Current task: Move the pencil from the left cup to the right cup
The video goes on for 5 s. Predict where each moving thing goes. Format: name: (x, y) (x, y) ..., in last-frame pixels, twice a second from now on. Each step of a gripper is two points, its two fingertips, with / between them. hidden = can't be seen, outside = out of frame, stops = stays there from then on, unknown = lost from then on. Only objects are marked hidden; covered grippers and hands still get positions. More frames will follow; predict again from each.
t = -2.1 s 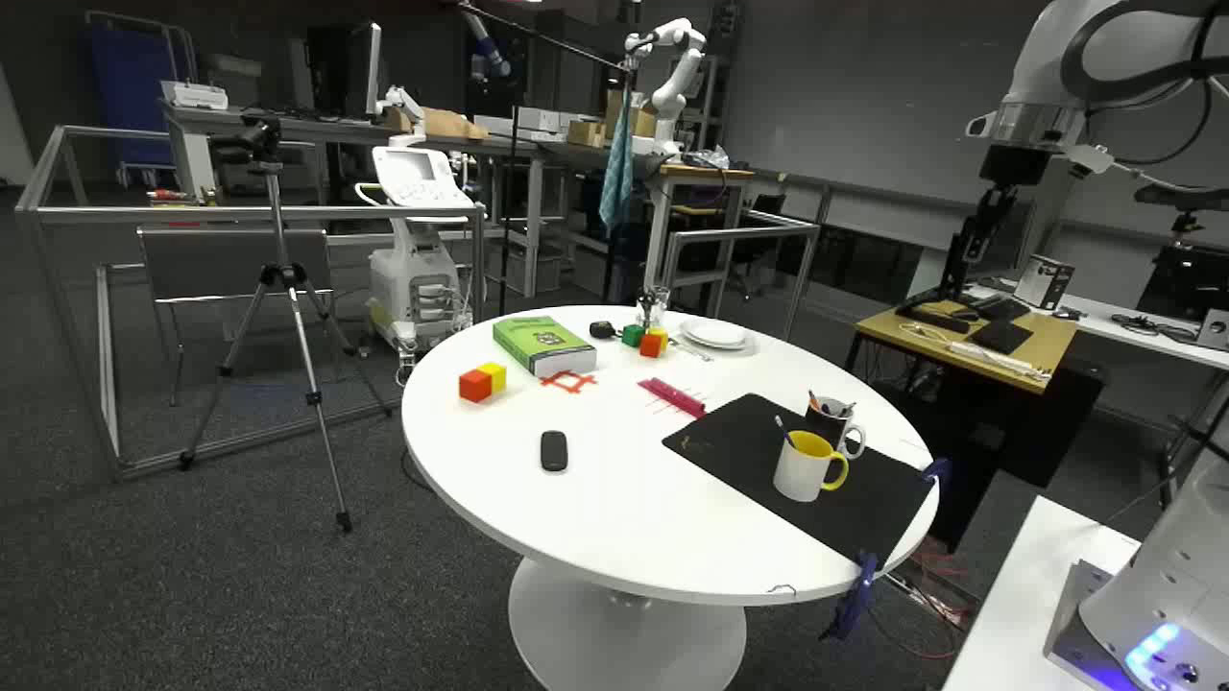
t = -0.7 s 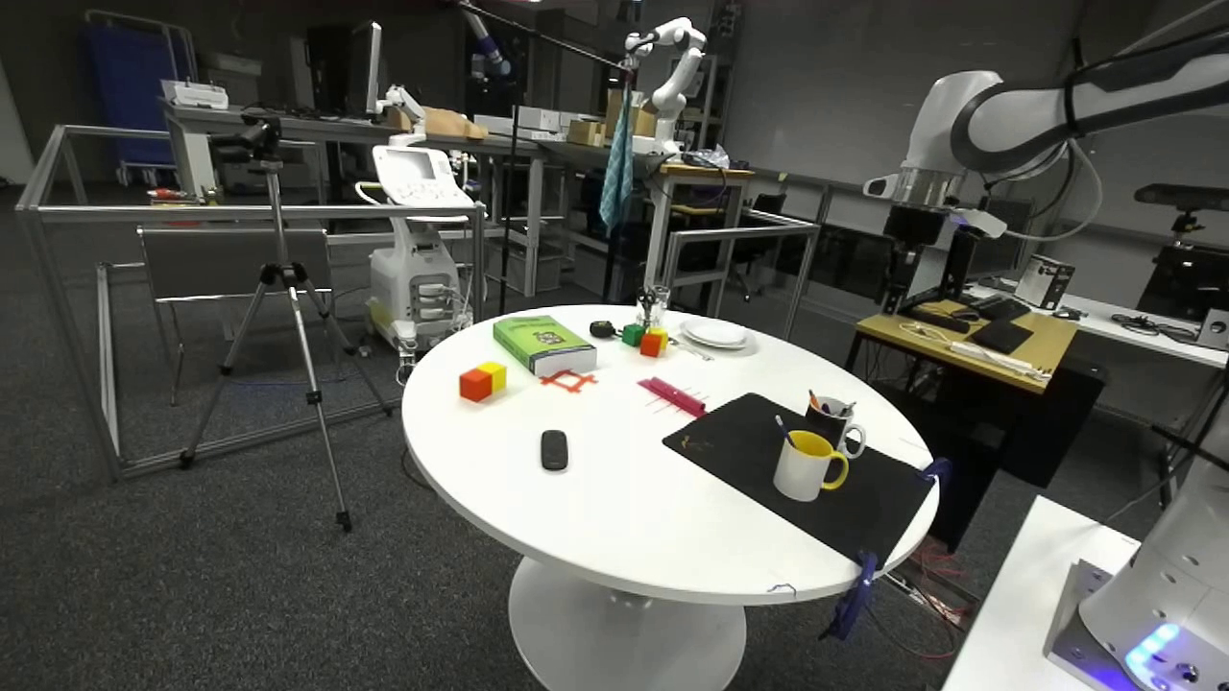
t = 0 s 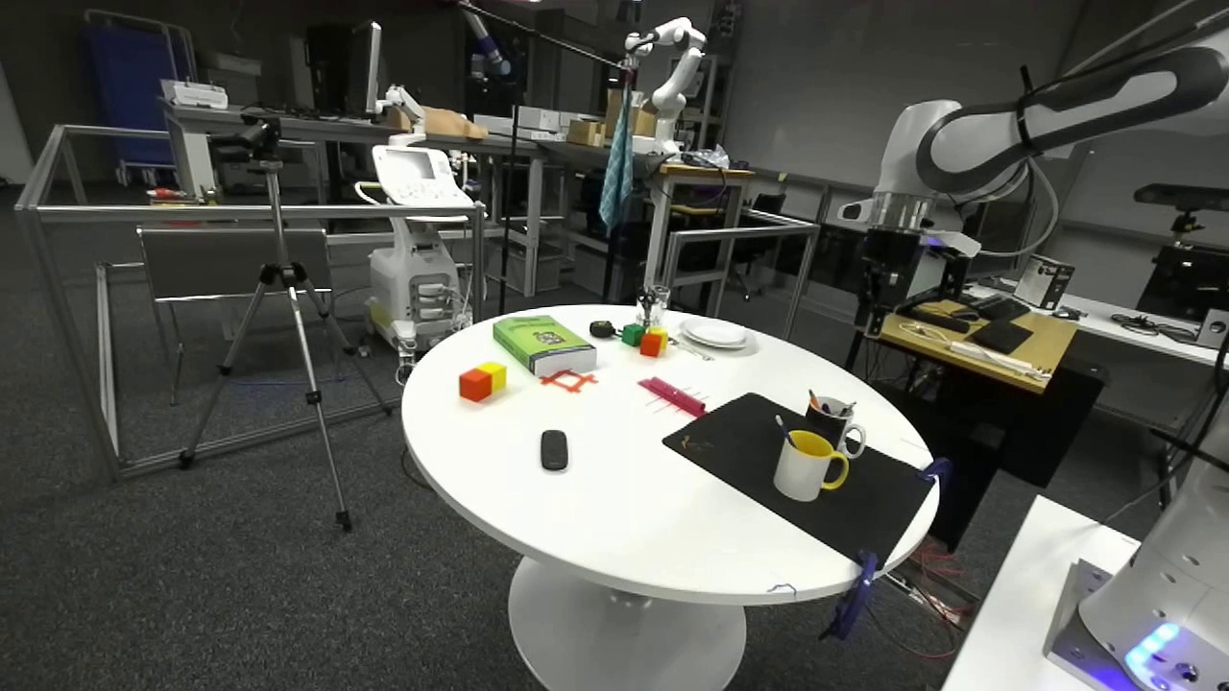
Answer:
dark blue pencil: (793, 453) (793, 453) (793, 453) (793, 453) (793, 453) (793, 453) (793, 453) (793, 453) (794, 453) (796, 451) (798, 429)
gripper: (859, 327)/(870, 338) (859, 328)/(870, 340) (819, 347)/(842, 363) (784, 377)/(816, 397) (776, 394)/(808, 413) (773, 397)/(801, 419) (762, 403)/(787, 425) (758, 406)/(782, 429) (766, 418)/(783, 433) (779, 425)/(781, 426) (777, 404)/(779, 406)

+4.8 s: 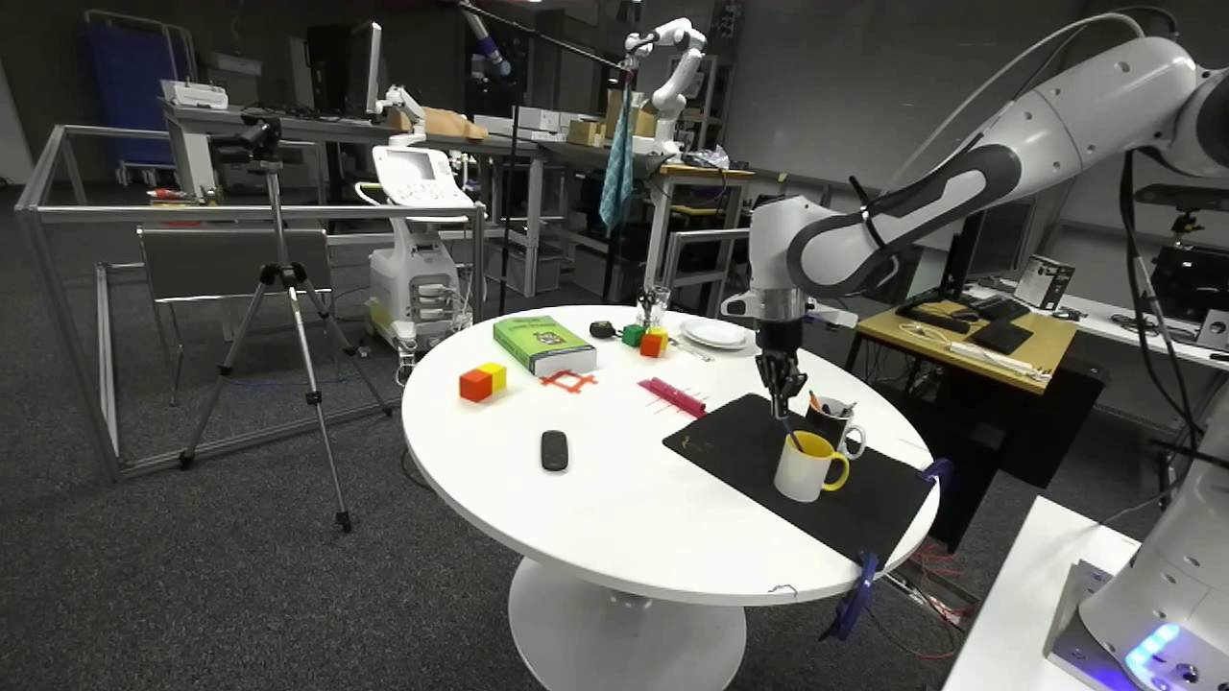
dark blue pencil: (799, 443) (797, 407) (801, 369) (811, 353) (816, 348) (819, 345) (827, 339) (832, 342) (828, 355) (823, 367) (812, 373)
gripper: (778, 415)/(780, 417) (780, 381)/(783, 383) (787, 339)/(790, 341) (804, 316)/(805, 318) (817, 309)/(818, 311) (817, 311)/(818, 313) (825, 301)/(826, 303) (835, 307)/(835, 308) (827, 323)/(827, 324) (822, 332)/(822, 333) (810, 338)/(811, 340)

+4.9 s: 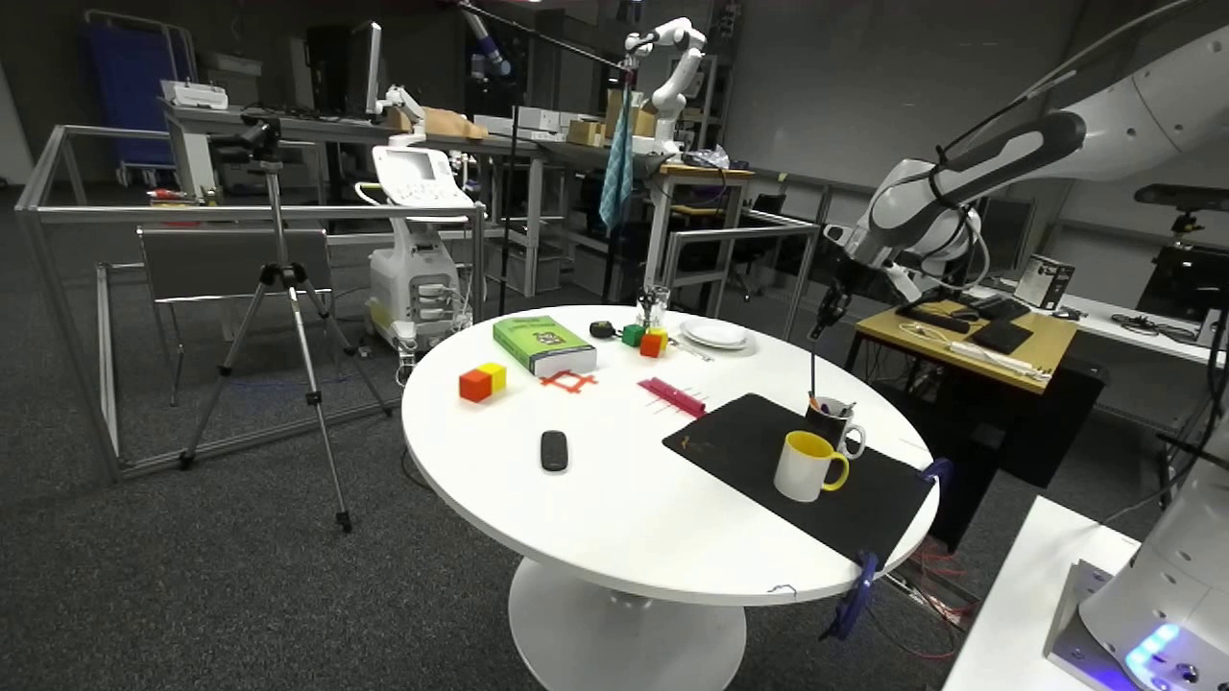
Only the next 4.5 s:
dark blue pencil: (812, 372) (812, 378) (822, 384) (832, 390) (831, 402) stops
gripper: (811, 337)/(811, 339) (812, 343)/(812, 345) (819, 355)/(820, 356) (827, 359)/(827, 361) (824, 370)/(825, 371) (822, 366)/(825, 374) (818, 345)/(824, 361) (814, 310)/(821, 327) (831, 281)/(837, 297) (854, 274)/(861, 287)

